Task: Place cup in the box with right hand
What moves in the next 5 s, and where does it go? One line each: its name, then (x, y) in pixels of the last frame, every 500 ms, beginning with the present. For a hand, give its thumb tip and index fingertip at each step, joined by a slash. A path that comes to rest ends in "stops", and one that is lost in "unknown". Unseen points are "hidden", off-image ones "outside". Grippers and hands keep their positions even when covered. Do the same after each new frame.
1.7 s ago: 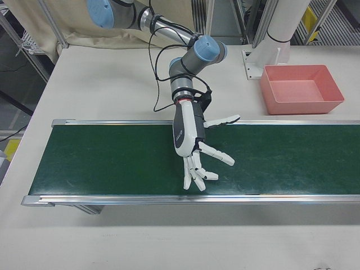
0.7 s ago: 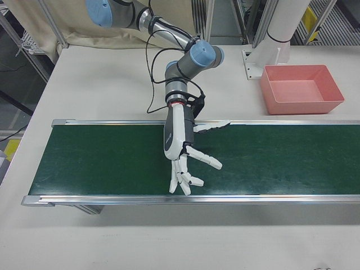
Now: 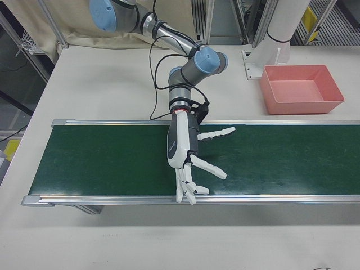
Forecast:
blue plastic cup: hidden hidden hidden hidden hidden hidden hidden hidden (358, 160) (351, 159) (338, 158)
five-fingered robot hand: (234, 129)/(225, 177) (237, 128)/(229, 179) (225, 127)/(215, 179) (208, 125)/(195, 179) (196, 124)/(181, 180) (197, 127)/(183, 182) (198, 129)/(185, 185) (204, 129)/(193, 185) (206, 130)/(195, 185) (209, 131)/(199, 186) (215, 132)/(206, 186)

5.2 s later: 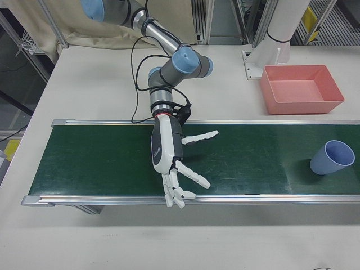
blue plastic cup: (332, 157) (315, 157) (297, 157) (279, 157) (260, 157) (242, 157) (227, 156) (213, 155) (211, 145) (235, 114) (260, 83)
five-fingered robot hand: (217, 132)/(209, 186) (218, 132)/(209, 187) (218, 132)/(210, 187) (219, 133)/(210, 187) (219, 133)/(211, 186) (219, 133)/(212, 185) (217, 133)/(210, 182) (216, 133)/(208, 179) (220, 124)/(216, 167) (238, 94)/(244, 135) (256, 64)/(273, 102)

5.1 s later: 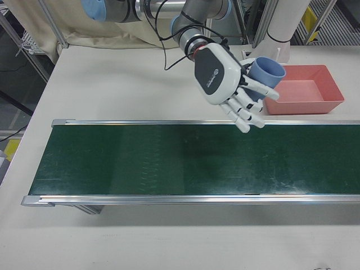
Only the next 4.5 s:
blue plastic cup: (264, 78) (279, 75) (294, 72) (309, 70) (312, 69) (314, 68) (310, 80) (306, 92) (306, 98) (306, 100)
five-fingered robot hand: (259, 59)/(278, 97) (276, 59)/(292, 92) (293, 58)/(307, 88) (310, 58)/(321, 84) (316, 55)/(322, 84) (321, 53)/(322, 84) (321, 59)/(321, 83) (319, 60)/(319, 81) (317, 42)/(314, 76) (285, 44)/(286, 85)

